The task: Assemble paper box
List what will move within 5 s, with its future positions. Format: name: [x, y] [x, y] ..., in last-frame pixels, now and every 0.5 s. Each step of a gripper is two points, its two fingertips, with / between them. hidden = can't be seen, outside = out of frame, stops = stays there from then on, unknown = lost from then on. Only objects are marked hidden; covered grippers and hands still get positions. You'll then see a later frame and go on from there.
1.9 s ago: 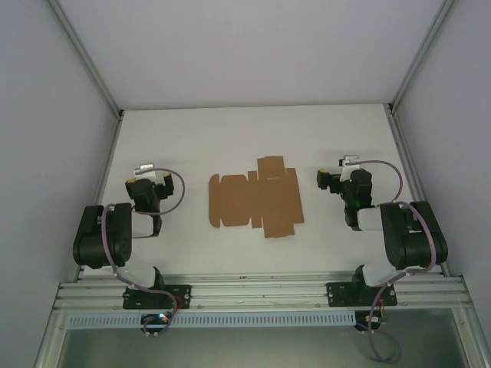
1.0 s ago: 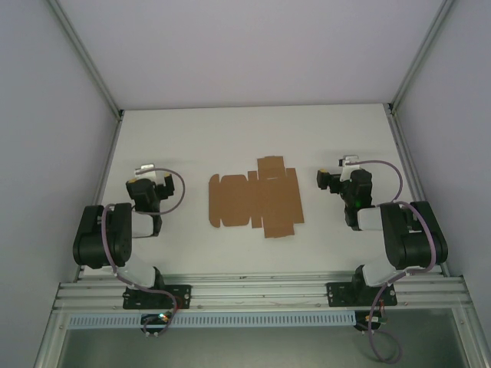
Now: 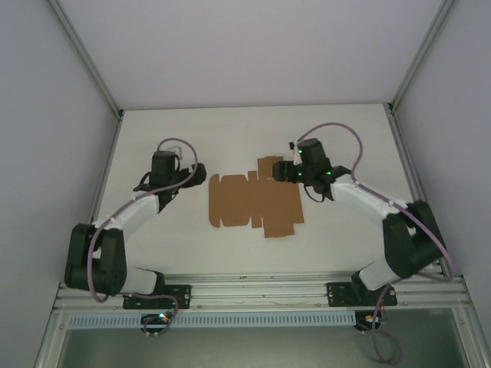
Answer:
brown cardboard box: [259, 198] [257, 195] [255, 190] [251, 177] [248, 166] [251, 161] [253, 160] [253, 175] [250, 203] [248, 212] [247, 210]
robot's left gripper: [175, 172]/[200, 167] [197, 186]/[217, 178] [214, 186]/[230, 178] [224, 174]/[224, 174] [214, 155]/[214, 155] [212, 155]/[213, 155] [211, 156]/[211, 156] [176, 178]/[199, 170] [186, 184]/[209, 177] [214, 157]/[234, 152] [230, 164]/[245, 162]
robot's right gripper: [278, 167]/[294, 166] [279, 188]/[293, 190] [279, 185]/[291, 188] [277, 186]/[291, 188] [295, 175]/[309, 178] [292, 171]/[300, 172] [294, 171]/[294, 171] [289, 178]/[289, 178] [278, 177]/[278, 177] [268, 178]/[268, 178] [268, 176]/[268, 176]

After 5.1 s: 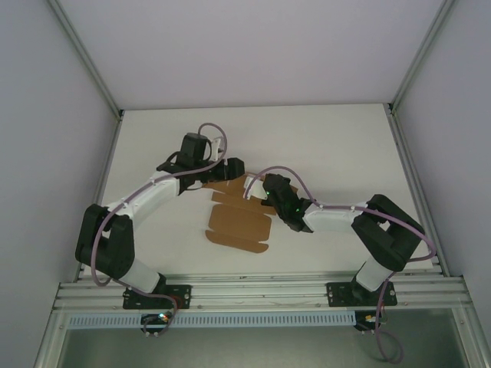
brown cardboard box: [246, 210] [245, 208] [242, 206] [244, 206] [245, 205] [242, 202] stops
robot's left gripper: [231, 170]/[245, 167] [238, 172]/[247, 169] [244, 170]/[246, 169] [243, 171]/[245, 169] [208, 176]/[230, 171] [183, 204]/[203, 193] [193, 190]/[211, 181] [206, 185]/[223, 181] [218, 188]/[228, 186] [224, 186]/[225, 186] [208, 187]/[224, 185]

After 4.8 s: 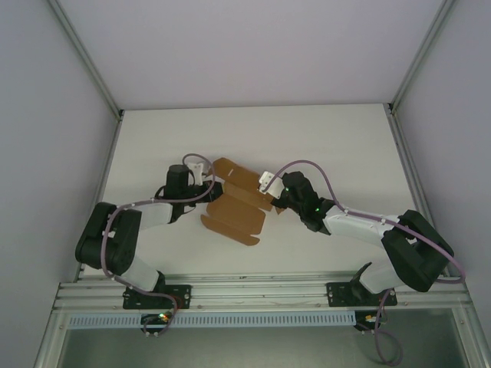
brown cardboard box: [242, 201] [242, 202] [243, 204] [246, 203] [250, 206] [252, 209] [251, 208] stops
robot's left gripper: [223, 185]/[224, 185] [188, 188]/[211, 184] [174, 179]/[194, 169] [207, 180]/[219, 179] [211, 188]/[224, 189] [218, 193]/[231, 197] [219, 190]/[232, 195] [228, 188]/[237, 192] [232, 184]/[235, 185] [232, 180]/[233, 180] [224, 181]/[232, 182]

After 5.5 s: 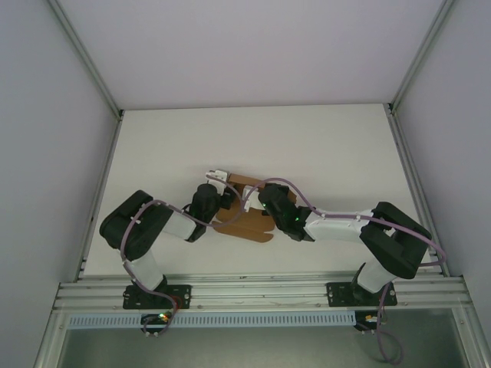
brown cardboard box: [250, 205] [247, 204] [247, 205] [248, 207] [247, 206] [244, 202] [239, 196] [241, 197] [240, 194] stops
robot's left gripper: [222, 179]/[233, 181] [228, 177]/[229, 177] [231, 179]/[232, 179] [232, 182]/[236, 183] [231, 183]/[235, 184] [224, 177]/[224, 177] [215, 174]/[215, 174] [218, 179]/[219, 179] [217, 177]/[217, 177] [209, 173]/[210, 173] [209, 174]/[210, 174]
robot's right gripper: [268, 185]/[268, 185] [266, 196]/[270, 184] [271, 179]/[288, 161] [245, 178]/[260, 165] [244, 183]/[258, 171] [256, 171]/[280, 159] [273, 173]/[299, 164] [260, 170]/[284, 165] [271, 173]/[295, 169] [283, 188]/[309, 184] [272, 176]/[297, 172]

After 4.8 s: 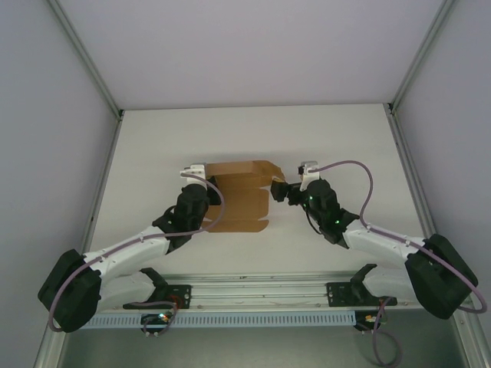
brown cardboard box: [239, 192] [239, 192] [238, 192] [231, 191] [229, 194] [227, 198] [231, 193] [234, 188] [237, 186] [239, 188] [240, 190]
robot's right gripper: [277, 178]/[302, 174] [260, 173]/[284, 167] [249, 174]/[276, 165] [273, 182]/[300, 170] [291, 159]/[313, 154] [261, 179]/[275, 170] [248, 179]/[257, 172] [248, 166]/[254, 164] [255, 156]/[256, 155] [254, 159]/[256, 158] [249, 165]/[258, 159]

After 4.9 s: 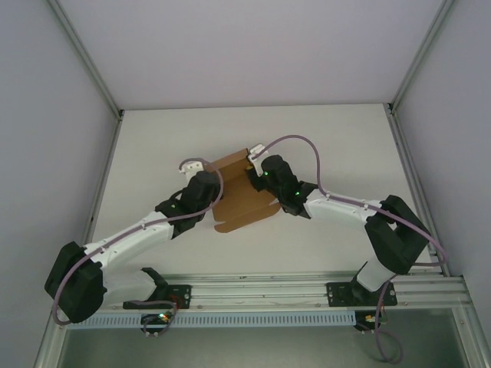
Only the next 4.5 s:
brown cardboard box: [240, 189] [240, 191] [241, 189] [243, 186] [242, 186] [240, 189] [236, 199] [232, 208] stops
robot's left gripper: [209, 178]/[210, 177] [211, 179]/[212, 179] [214, 179]/[214, 179] [213, 179]/[213, 179] [214, 179]/[215, 179] [212, 179]/[213, 178] [207, 176]/[207, 176] [233, 191]/[233, 191] [234, 188]/[234, 192] [232, 153]/[242, 181]
robot's right gripper: [251, 164]/[258, 160] [246, 164]/[266, 150] [256, 164]/[263, 159] [258, 159]/[259, 158] [260, 157]/[260, 157] [256, 157]/[259, 155] [251, 177]/[277, 162] [307, 182]/[334, 182] [314, 188]/[342, 189] [303, 192]/[329, 188]

